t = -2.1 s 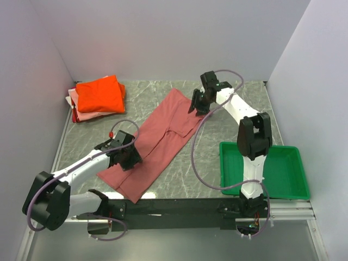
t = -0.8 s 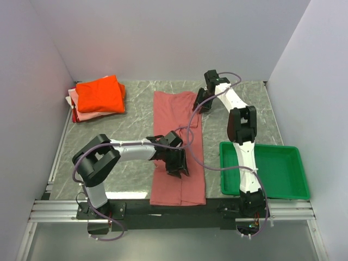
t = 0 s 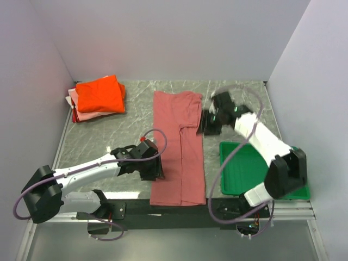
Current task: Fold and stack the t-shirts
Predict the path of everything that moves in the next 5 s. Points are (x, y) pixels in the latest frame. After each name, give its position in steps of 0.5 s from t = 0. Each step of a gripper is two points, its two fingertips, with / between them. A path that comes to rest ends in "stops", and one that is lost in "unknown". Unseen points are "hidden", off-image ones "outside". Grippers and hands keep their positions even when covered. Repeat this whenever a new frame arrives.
dusty pink t-shirt: (178, 150) (178, 150) (178, 150) (178, 150) (178, 150) (179, 150) (179, 151) (179, 152) (179, 150) (178, 143) (179, 136)
robot's left gripper: (156, 179)/(165, 177) (149, 187)/(158, 185) (145, 191)/(153, 188) (143, 193)/(152, 190) (145, 199)/(154, 197) (151, 203)/(157, 201) (152, 204)/(152, 204) (158, 205)/(158, 205) (162, 197)/(162, 197) (159, 178)/(159, 178) (160, 152)/(160, 152)
robot's right gripper: (196, 135)/(204, 136) (202, 190)/(209, 192) (201, 198)/(209, 199) (202, 202)/(206, 203) (204, 203)/(204, 203) (204, 203)/(205, 203) (206, 204)/(206, 204) (208, 204)/(208, 204) (205, 194)/(205, 194) (204, 179)/(204, 179) (202, 152)/(202, 152)

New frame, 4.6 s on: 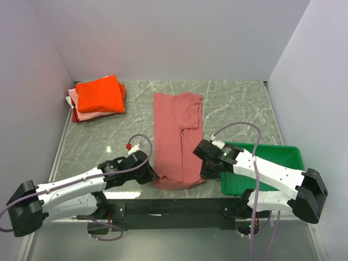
dusty pink t-shirt: (178, 141) (179, 135) (179, 129) (179, 127) stops
robot's left gripper: (158, 176)/(158, 176) (160, 148)/(160, 148) (161, 130)/(161, 130) (157, 129)/(158, 129) (148, 125)/(158, 119) (152, 153)/(162, 150) (154, 163)/(162, 161) (157, 162)/(164, 160) (160, 161)/(162, 160) (159, 159)/(160, 159) (155, 159)/(156, 158)
robot's right gripper: (204, 177)/(204, 177) (202, 148)/(203, 148) (205, 133)/(205, 133) (201, 126)/(203, 126) (201, 124)/(208, 125) (207, 152)/(214, 154) (205, 151)/(211, 153) (205, 155)/(211, 157) (204, 157)/(208, 158) (207, 157)/(207, 157) (208, 156)/(208, 156)

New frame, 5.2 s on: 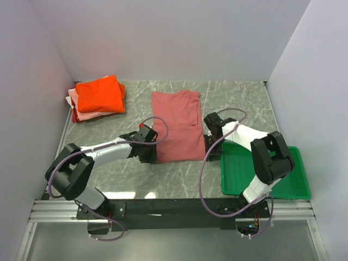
dusty pink t-shirt: (178, 127) (178, 127) (178, 127) (178, 127) (178, 127) (177, 127) (176, 130) (177, 133) (178, 134) (178, 130) (178, 128)
robot's left gripper: (152, 161)/(158, 160) (149, 163)/(157, 162) (150, 163)/(158, 161) (153, 162)/(157, 161) (152, 160)/(156, 159) (156, 159)/(156, 159) (153, 163)/(153, 163) (153, 158)/(153, 158) (151, 139)/(151, 139) (151, 122)/(151, 122) (152, 121)/(152, 121)
robot's right gripper: (206, 160)/(210, 160) (206, 162)/(210, 163) (204, 158)/(208, 159) (206, 159)/(206, 159) (206, 159)/(206, 159) (206, 159)/(206, 159) (209, 158)/(209, 158) (214, 153)/(214, 153) (206, 128)/(206, 128) (202, 109)/(202, 109) (200, 109)/(200, 109)

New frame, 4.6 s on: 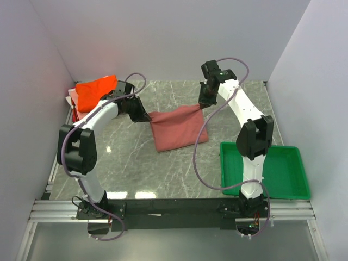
dusty pink t-shirt: (178, 129) (178, 128) (178, 128) (178, 128) (178, 128) (179, 128) (180, 127) (181, 124) (155, 113) (144, 110) (132, 98)
robot's left gripper: (151, 120)/(151, 120) (150, 119)/(152, 118) (142, 115)/(150, 108) (147, 134)/(155, 128) (152, 135)/(159, 129) (155, 133)/(162, 128) (168, 131)/(174, 127) (167, 125)/(167, 125) (140, 111)/(140, 111) (130, 103)/(130, 103) (127, 84)/(127, 84)
robot's right gripper: (201, 108)/(201, 108) (198, 109)/(199, 109) (191, 100)/(202, 102) (183, 122)/(193, 124) (183, 126)/(192, 129) (183, 128)/(192, 131) (183, 132)/(192, 134) (183, 132)/(193, 134) (187, 137)/(197, 139) stops

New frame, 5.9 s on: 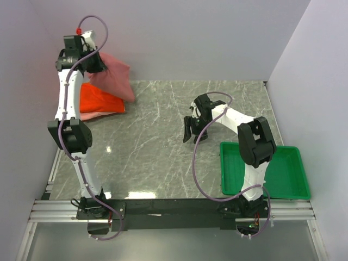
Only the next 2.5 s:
dusty pink t-shirt: (110, 77) (105, 83) (100, 90) (98, 92) stops
robot's left gripper: (105, 67)/(106, 67) (100, 75)/(101, 75) (71, 86)/(85, 79) (72, 95)/(87, 84) (115, 107)/(132, 101) unknown
robot's right gripper: (184, 142)/(194, 143) (183, 142)/(193, 143) (183, 142)/(193, 143) (184, 127)/(196, 128) (195, 122)/(208, 123) unknown

